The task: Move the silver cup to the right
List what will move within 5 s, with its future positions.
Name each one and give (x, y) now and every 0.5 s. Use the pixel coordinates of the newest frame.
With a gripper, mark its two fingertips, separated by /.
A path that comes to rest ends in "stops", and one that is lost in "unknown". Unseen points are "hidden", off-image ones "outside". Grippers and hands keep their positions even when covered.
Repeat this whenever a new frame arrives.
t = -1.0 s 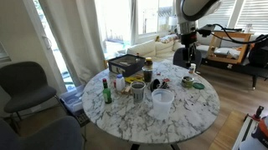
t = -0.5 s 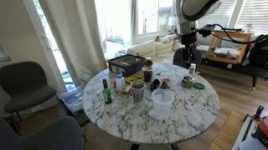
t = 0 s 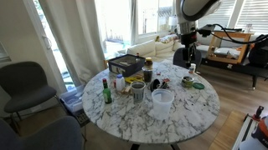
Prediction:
silver cup: (138, 92) (138, 92) (138, 92) (138, 92) (138, 92) (138, 92) (138, 92) (138, 92) (138, 91) (139, 90) (142, 84)
gripper: (193, 60)/(189, 66) (191, 61)/(186, 67) (163, 64)/(153, 67) (162, 64)/(151, 67) (161, 68)/(151, 71) (156, 74)/(146, 78) (153, 78)/(142, 80) (150, 82)/(139, 82) (147, 86)/(138, 86) (147, 85)/(145, 85) (146, 85)/(145, 85)

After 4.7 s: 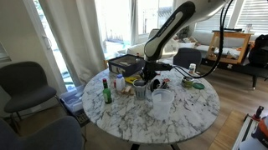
silver cup: (140, 89) (144, 80) (161, 63) (187, 57) (201, 60) (201, 60) (199, 62) (200, 69) (200, 72) stops
gripper: (146, 84)/(145, 84) (149, 81)/(148, 81) (165, 54)/(164, 53) (194, 50)/(193, 50) (214, 59)/(213, 59) (208, 55)/(207, 54) (205, 62)/(204, 62) (207, 68)/(206, 67) (207, 70)/(207, 70) (207, 71)/(206, 71) (208, 71)/(202, 68)

